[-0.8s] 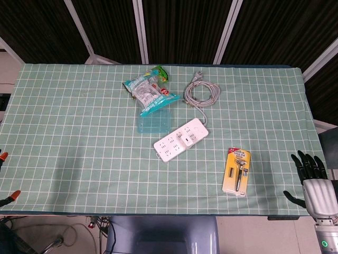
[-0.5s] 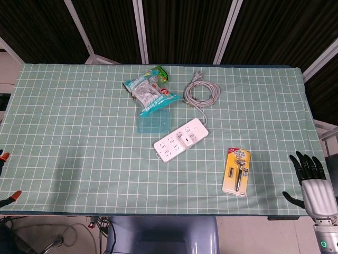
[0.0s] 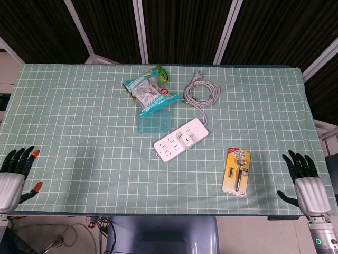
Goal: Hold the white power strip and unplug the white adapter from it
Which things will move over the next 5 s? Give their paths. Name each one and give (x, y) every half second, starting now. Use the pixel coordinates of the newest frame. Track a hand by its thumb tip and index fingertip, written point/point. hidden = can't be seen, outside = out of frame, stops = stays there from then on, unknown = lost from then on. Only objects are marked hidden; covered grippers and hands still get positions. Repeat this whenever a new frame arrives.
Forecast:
left robot hand: (41, 183)/(39, 150) (100, 167)/(112, 144) (130, 170)/(144, 149) (155, 172)/(169, 154) (156, 173)/(170, 155) (157, 172)/(171, 155) stops
right robot hand: (278, 192)/(283, 155) (263, 180)/(264, 142) (247, 168)/(243, 130) (231, 155)/(221, 118) (212, 148)/(198, 115) (206, 150)/(192, 126) (197, 150)/(185, 128) (194, 149)/(182, 129) (192, 150)/(182, 131) (191, 150)/(181, 132) (189, 148)/(181, 133)

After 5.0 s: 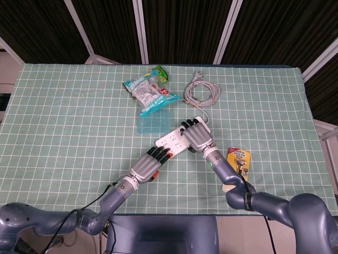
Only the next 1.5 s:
left robot hand: (158, 171)/(172, 155) (158, 171)/(172, 155) (158, 173)/(172, 156) (157, 162)/(170, 142)
right robot hand: (189, 148)/(181, 133) (189, 148)/(181, 132) (190, 144)/(182, 128) (204, 137)/(198, 119)

